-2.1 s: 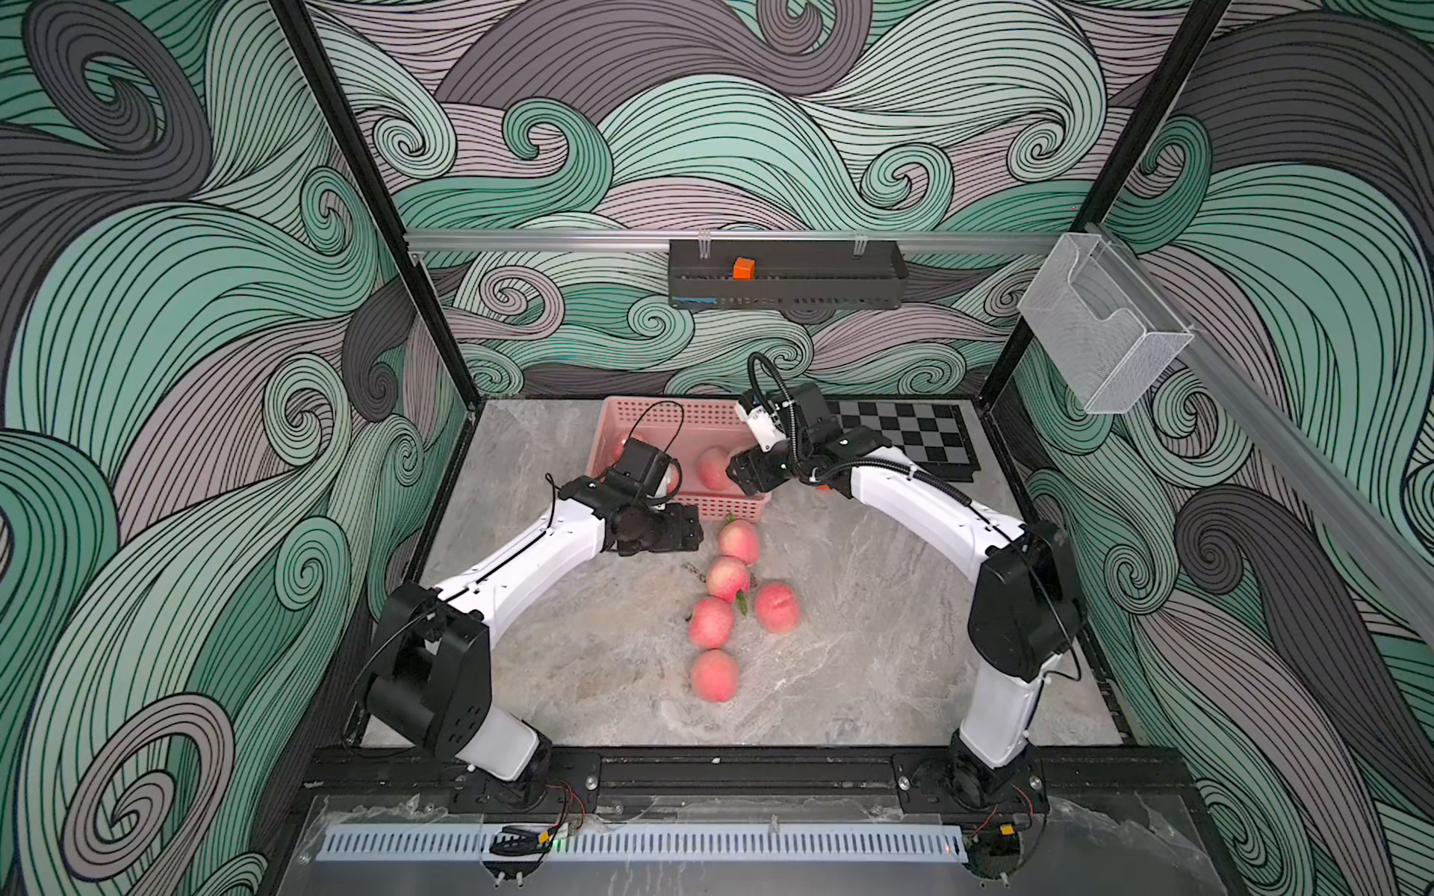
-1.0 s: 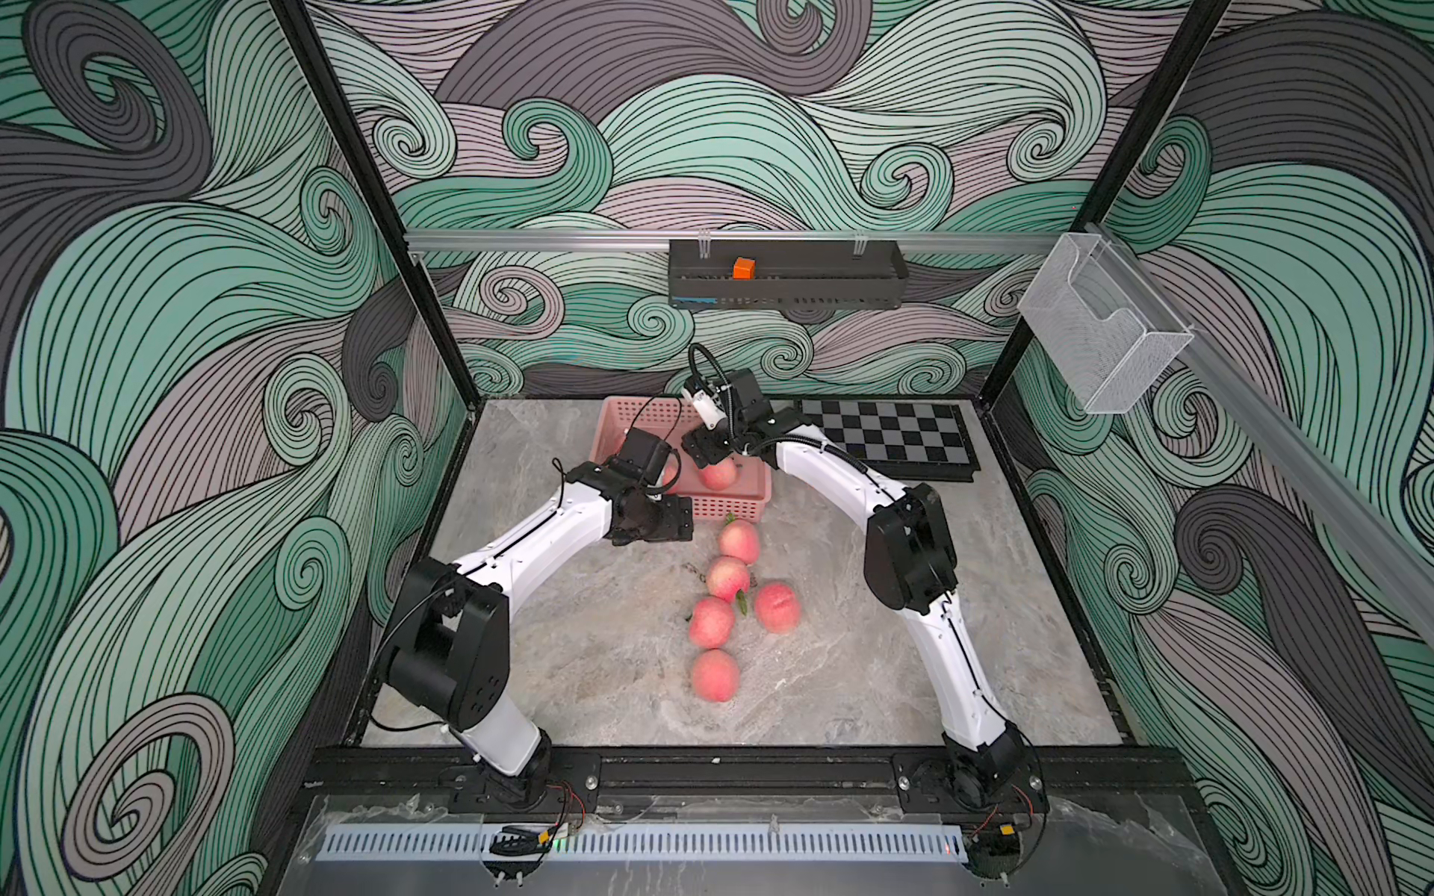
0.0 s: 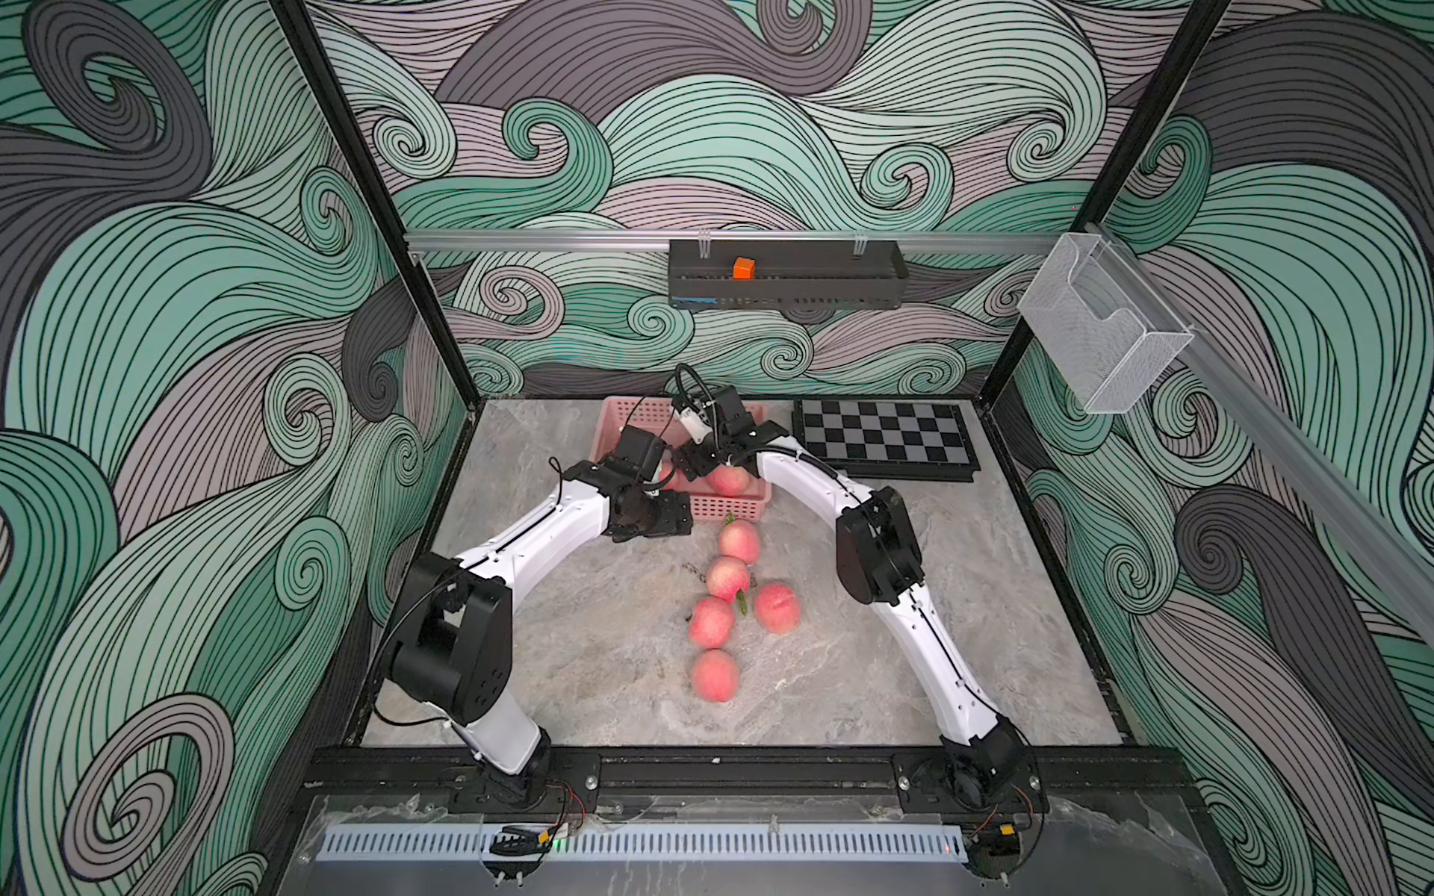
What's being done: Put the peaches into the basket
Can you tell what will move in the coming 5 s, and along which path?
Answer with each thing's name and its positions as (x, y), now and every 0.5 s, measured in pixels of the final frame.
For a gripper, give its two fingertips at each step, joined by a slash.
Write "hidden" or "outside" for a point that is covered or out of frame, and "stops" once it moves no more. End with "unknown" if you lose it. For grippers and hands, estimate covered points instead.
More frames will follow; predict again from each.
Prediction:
pink peach: (715, 674) (715, 674) (715, 674) (715, 674) (715, 674) (715, 674) (709, 682) (706, 685) (702, 685) (695, 661) (701, 576)
left gripper: (688, 495)/(688, 533) (684, 502)/(685, 540) (687, 523)/(688, 563) (698, 563)/(697, 605) (713, 602)/(708, 645) (727, 631)/(720, 676) (733, 647)/(727, 691) (735, 652)/(728, 696) (729, 659)/(723, 699) (724, 639)/(717, 680) (721, 551)/(714, 593)
right gripper: (672, 457)/(692, 479) (677, 457)/(697, 481) (695, 462)/(717, 488) (743, 499)/(769, 528) (786, 569)/(816, 602) (805, 609)/(837, 646) (807, 617)/(840, 655) (807, 618)/(840, 656) (807, 618)/(840, 656) (804, 614)/(840, 652) (802, 586)/(835, 626)

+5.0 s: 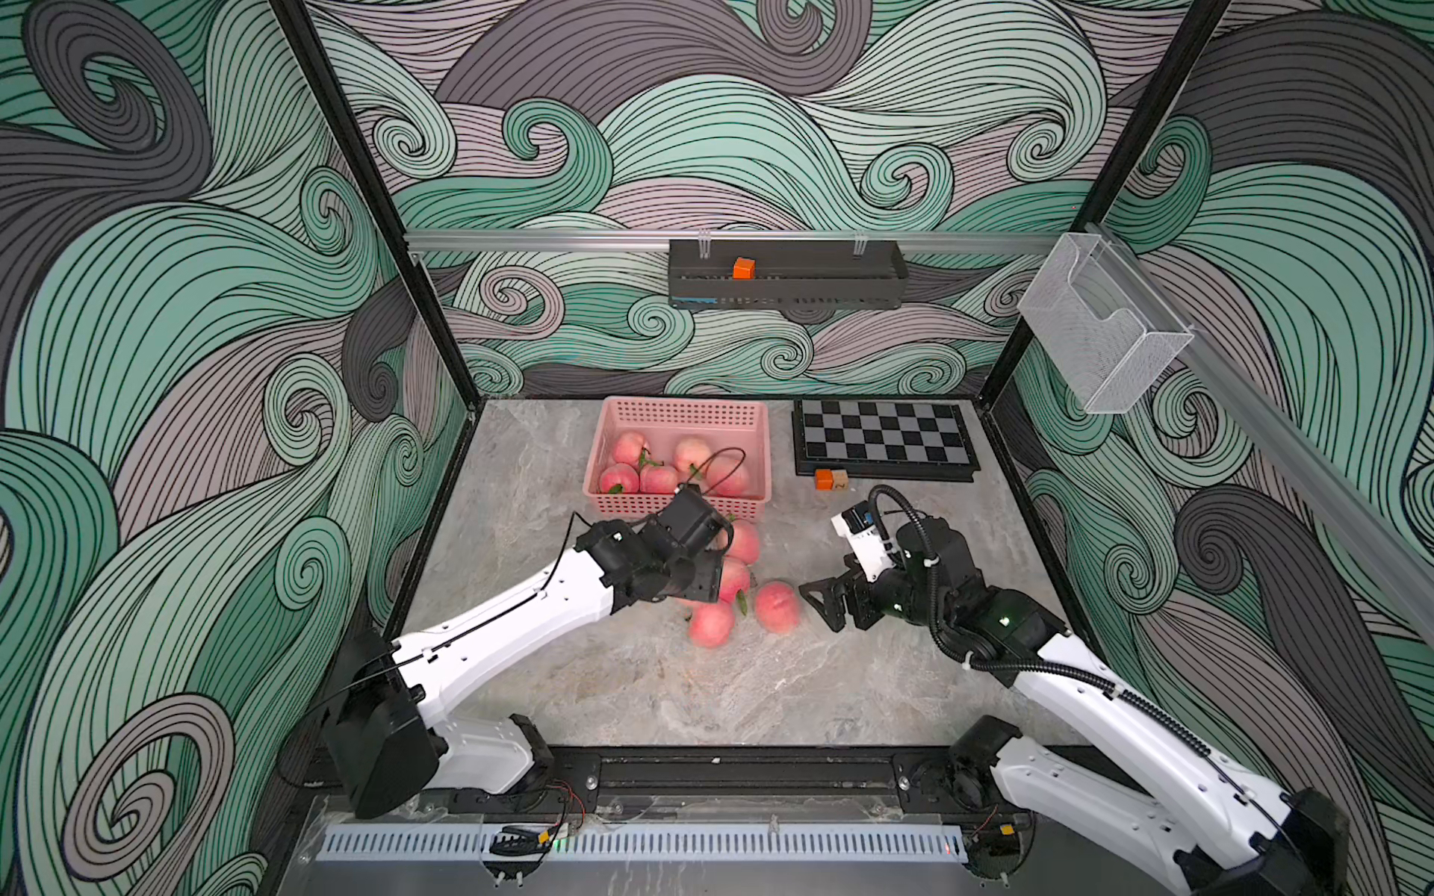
pink peach: (701, 576) hidden hidden hidden hidden (661, 430) stops
left gripper: (721, 558)/(715, 600) (711, 457)/(707, 495) (699, 407)/(696, 441) (691, 396)/(689, 428) (688, 401)/(685, 432) (683, 401)/(680, 434) (683, 401)/(681, 435) (685, 395)/(683, 429) (671, 396)/(669, 437) (680, 486)/(674, 532) (679, 564)/(670, 611)
right gripper: (802, 589)/(836, 629) (795, 550)/(826, 585) (792, 539)/(823, 573) (792, 534)/(822, 568) (793, 533)/(822, 567) (793, 531)/(824, 565) (793, 531)/(825, 564) (799, 533)/(832, 570) (800, 578)/(835, 616) (796, 611)/(832, 649) (789, 624)/(822, 659)

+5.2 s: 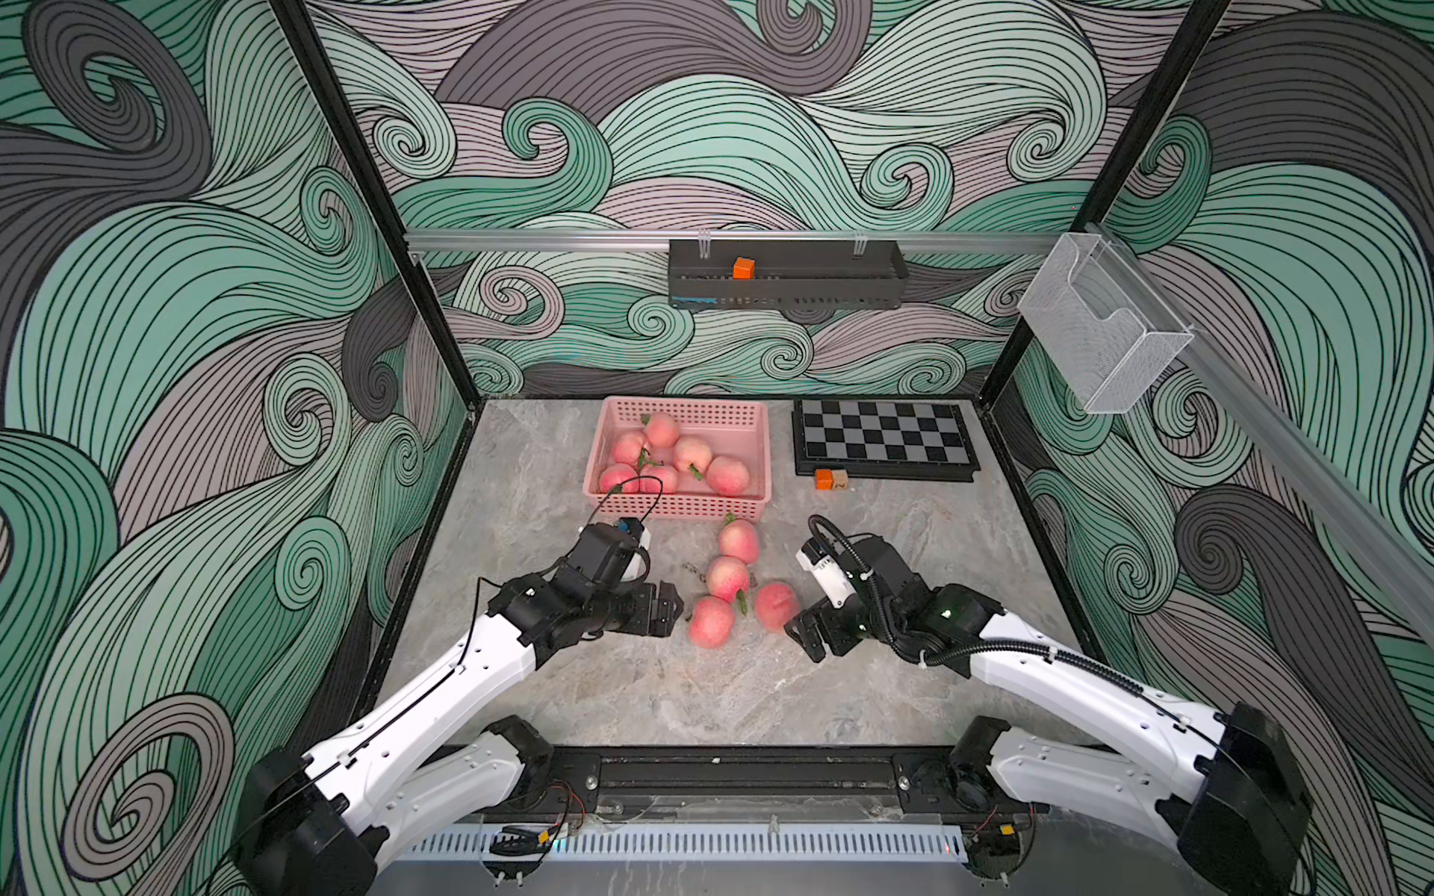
pink peach: (775, 605) (775, 605) (775, 605) (775, 605) (779, 599) (778, 573) (761, 520) (737, 482) (709, 462) (697, 470) (695, 476)
left gripper: (677, 587)/(668, 634) (677, 601)/(671, 648) (676, 602)/(671, 649) (675, 592)/(670, 639) (677, 581)/(672, 628) (681, 570)/(676, 615) (685, 548)/(681, 594) (681, 531)/(680, 574) (673, 517)/(673, 557) stops
right gripper: (786, 627)/(818, 661) (770, 618)/(798, 649) (760, 613)/(786, 642) (757, 612)/(782, 641) (759, 605)/(784, 632) (760, 582)/(788, 611) (743, 528)/(773, 556) (718, 486)/(744, 512) (689, 462)/(711, 485) (677, 468)/(697, 491) (675, 473)/(695, 496)

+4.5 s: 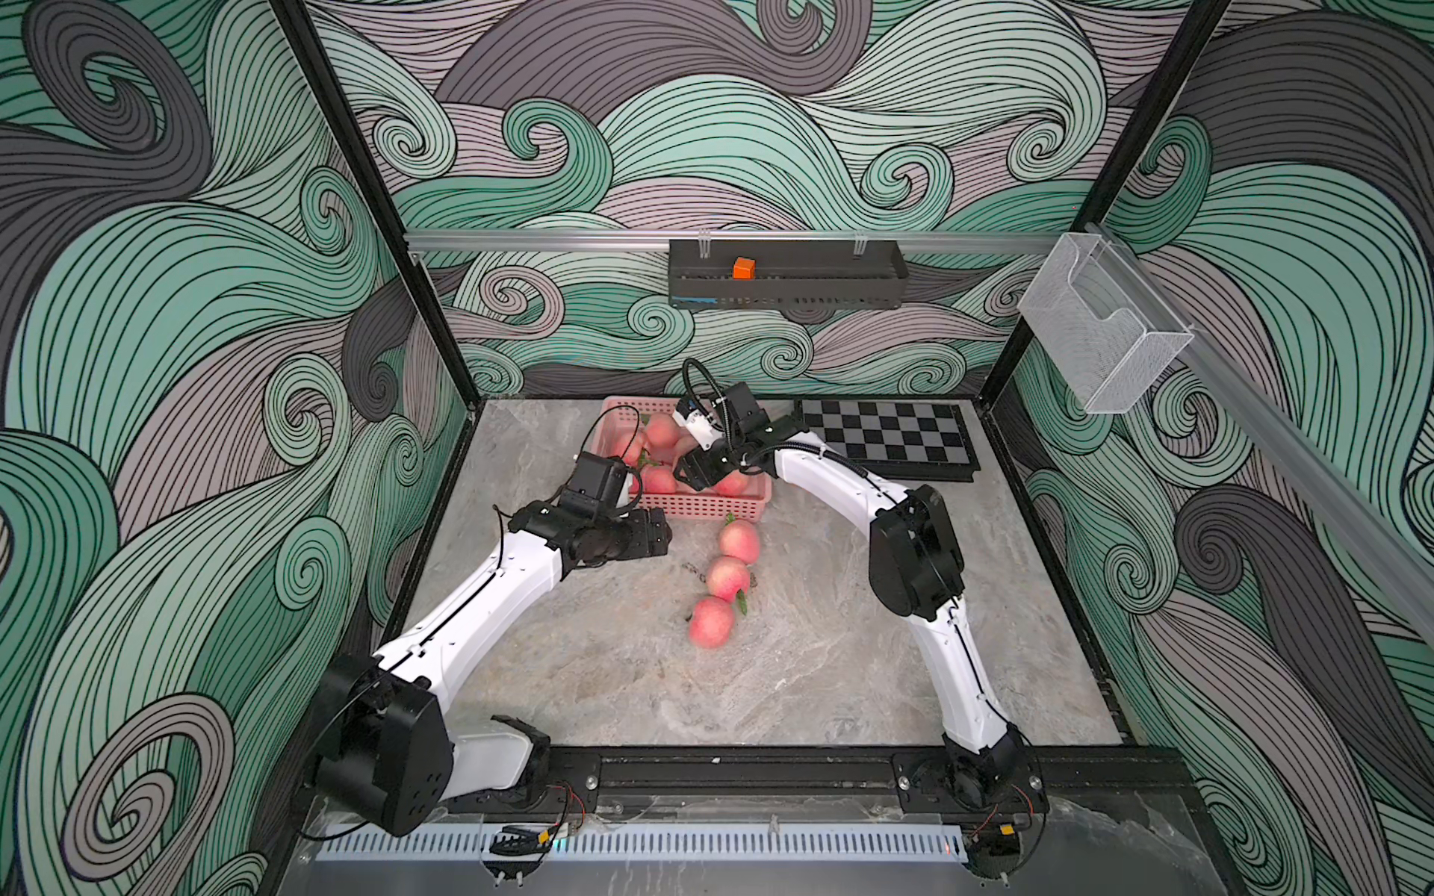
left gripper: (666, 513)/(666, 553) (666, 513)/(666, 553) (666, 513)/(666, 553) (668, 512)/(668, 554) (671, 524)/(670, 566) (693, 552)/(691, 597) (706, 569)/(703, 612) (716, 582)/(712, 623) (725, 595)/(721, 633) (739, 532)/(733, 574) (741, 435)/(735, 472)
right gripper: (677, 468)/(697, 491) (675, 473)/(695, 496) (673, 475)/(693, 500) (679, 480)/(702, 505) (714, 507)/(741, 535) (757, 565)/(788, 595) (776, 583)/(808, 615) (787, 587)/(818, 620) (797, 591)/(828, 625) (797, 584)/(830, 618) (790, 568)/(821, 599)

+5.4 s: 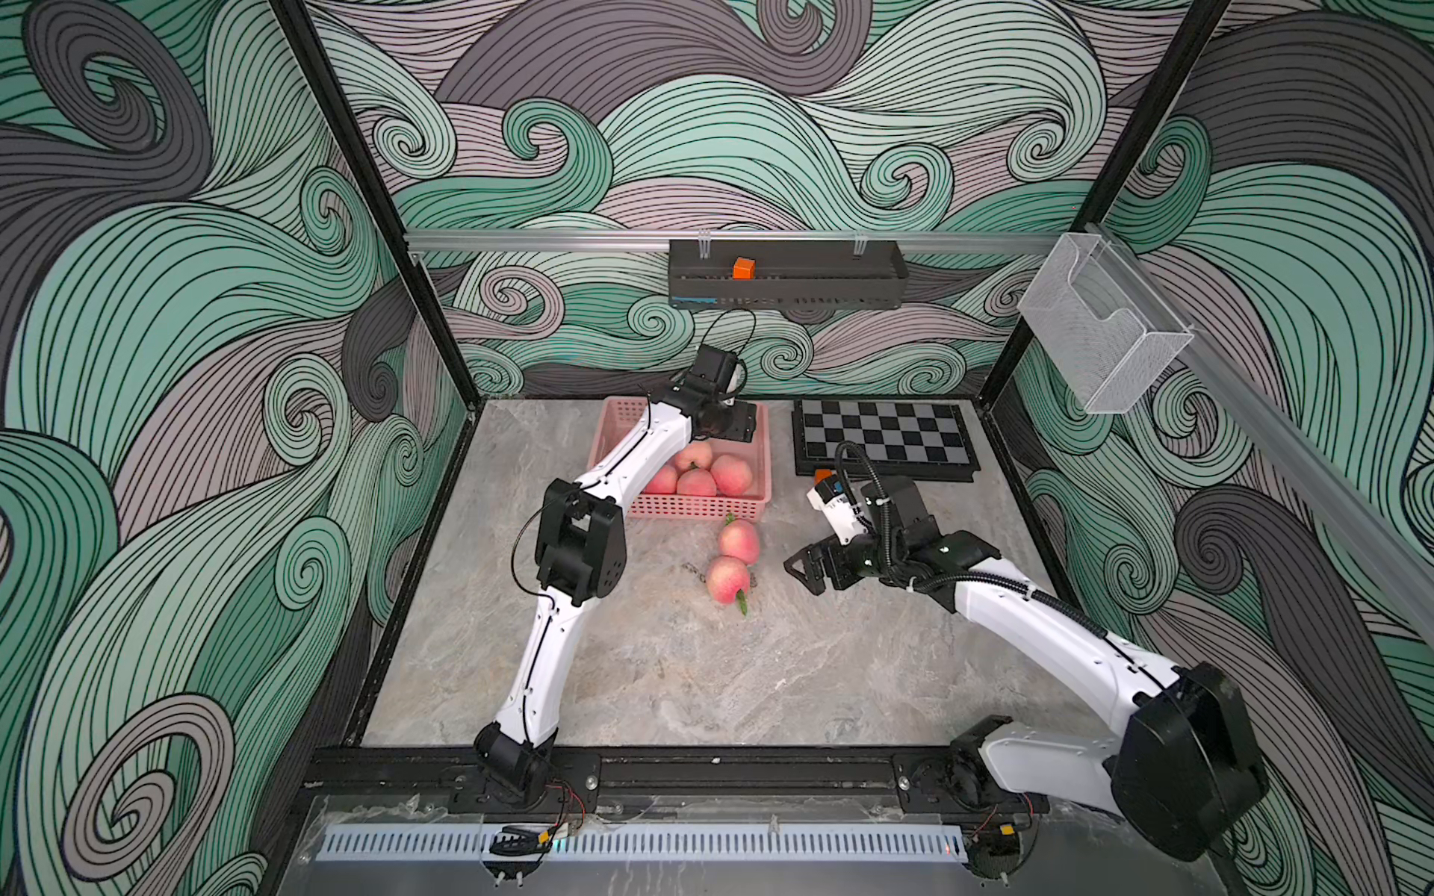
left gripper: (755, 408)/(751, 441) (753, 410)/(747, 444) (755, 413)/(748, 447) (753, 417)/(746, 450) (753, 417)/(746, 450) (753, 417)/(746, 450) (756, 420)/(749, 454) (754, 421)/(747, 455) (735, 434)/(729, 470) (701, 482)/(696, 522) (670, 531)/(666, 576)
right gripper: (786, 564)/(816, 594) (784, 562)/(816, 591) (785, 562)/(816, 592) (789, 562)/(820, 594) (795, 558)/(827, 589) (800, 553)/(831, 587) (802, 555)/(833, 589) (800, 557)/(832, 591) (783, 575)/(817, 607) (767, 596)/(801, 627) (744, 598)/(773, 627)

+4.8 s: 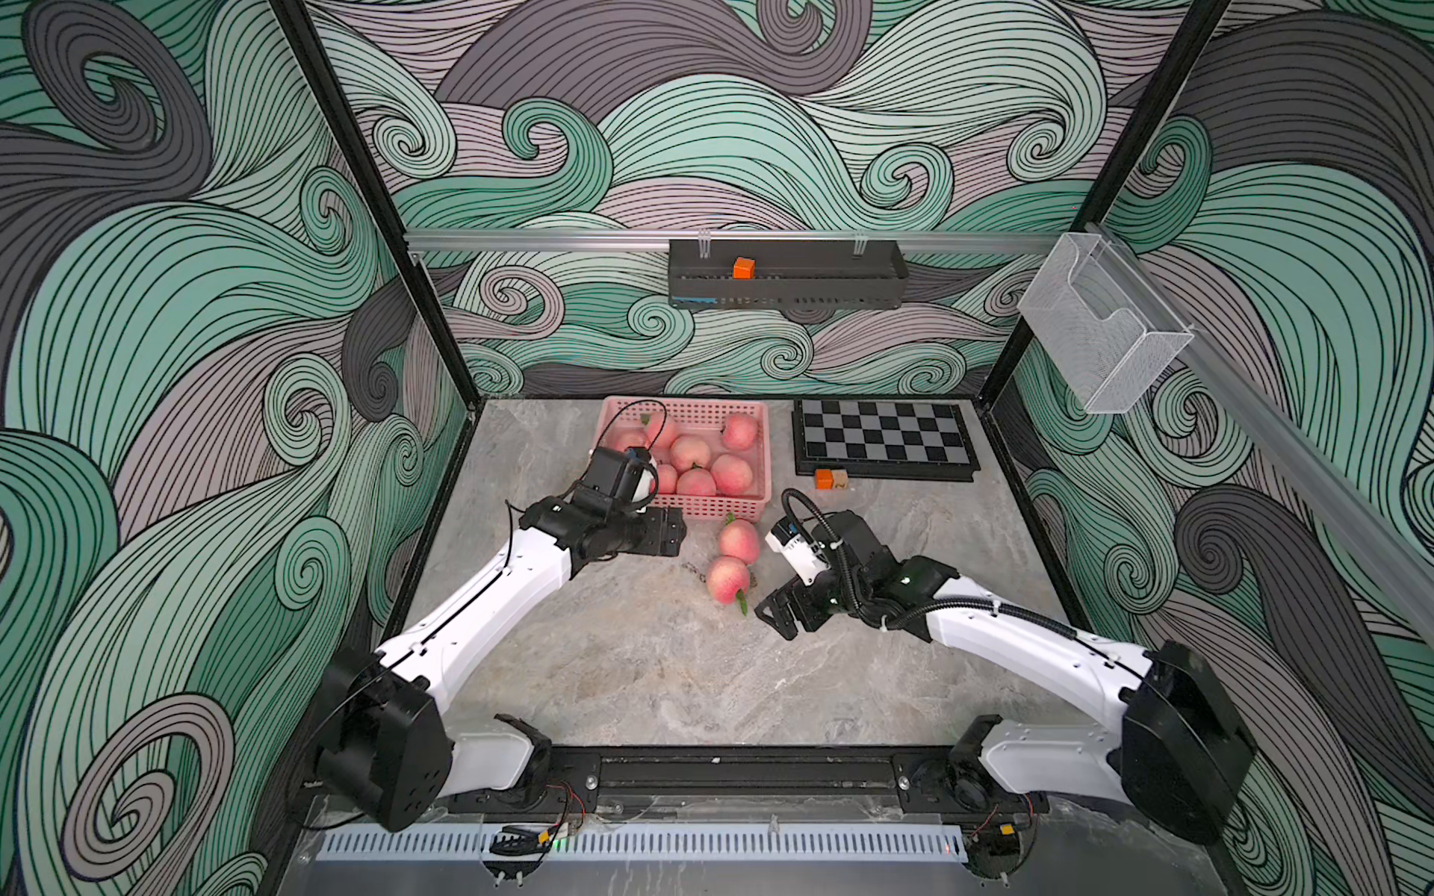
pink peach with leaf: (728, 578) (728, 578) (728, 578) (727, 578) (719, 548) (699, 470) (690, 435) (697, 423) stops
left gripper: (681, 511)/(677, 553) (668, 540)/(663, 585) (668, 540)/(663, 585) (668, 538)/(663, 583) (666, 536)/(663, 582) (666, 525)/(661, 570) (666, 511)/(663, 553) stops
right gripper: (757, 609)/(791, 638) (728, 591)/(753, 618) (715, 589)/(739, 614) (716, 588)/(741, 611) (707, 560)/(737, 584) (686, 480)/(715, 504) (677, 439)/(699, 464) (681, 428)/(701, 450) stops

